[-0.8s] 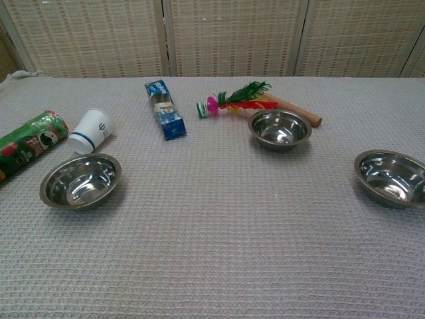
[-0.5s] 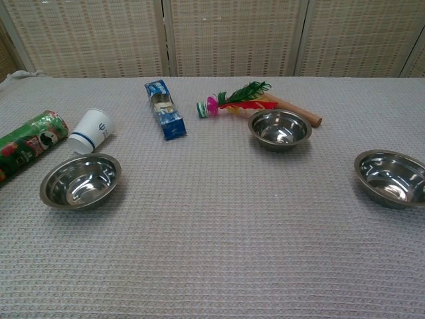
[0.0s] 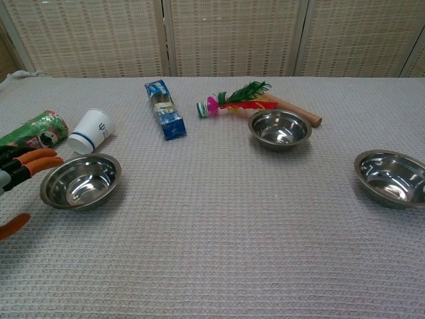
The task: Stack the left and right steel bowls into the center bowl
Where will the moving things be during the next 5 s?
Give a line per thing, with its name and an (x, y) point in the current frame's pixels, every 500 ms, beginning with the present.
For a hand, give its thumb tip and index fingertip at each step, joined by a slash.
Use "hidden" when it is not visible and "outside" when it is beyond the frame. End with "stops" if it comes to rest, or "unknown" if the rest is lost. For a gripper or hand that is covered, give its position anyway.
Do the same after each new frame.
steel bowl: (81, 181) (84, 181) (99, 175) (124, 130) (193, 96) (257, 110) (280, 124) (279, 130) stops
steel bowl: (394, 179) (394, 179) (394, 179) (394, 179) (394, 179) (394, 179) (394, 179) (394, 179) (395, 179) (392, 163) (357, 122)
left robot hand: (29, 216)/(62, 161) (60, 209)/(70, 194) (75, 193)/(80, 186) (102, 141)/(106, 136) (174, 100)/(177, 90) (241, 112)/(244, 102) (263, 127)/(280, 97) (212, 138)/(238, 93) (130, 144)/(158, 95) (74, 146)/(102, 94) (57, 141)/(84, 88)
right robot hand: outside outside outside outside outside outside outside outside outside (408, 199)/(406, 188) (361, 153)/(368, 146)

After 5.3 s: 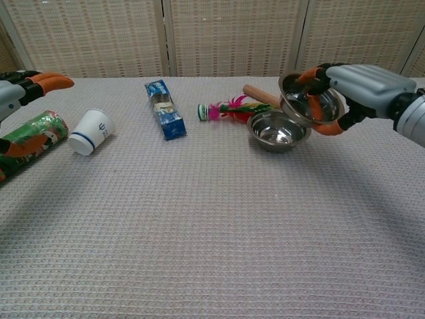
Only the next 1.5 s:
steel bowl: (311, 100) (283, 120) (281, 132) (281, 132)
left robot hand: (46, 137)/(73, 84) (27, 134)/(52, 78) (13, 138)/(39, 80) outside
right robot hand: (315, 128)/(318, 120) (306, 138)/(295, 108) (329, 148)/(302, 83) outside

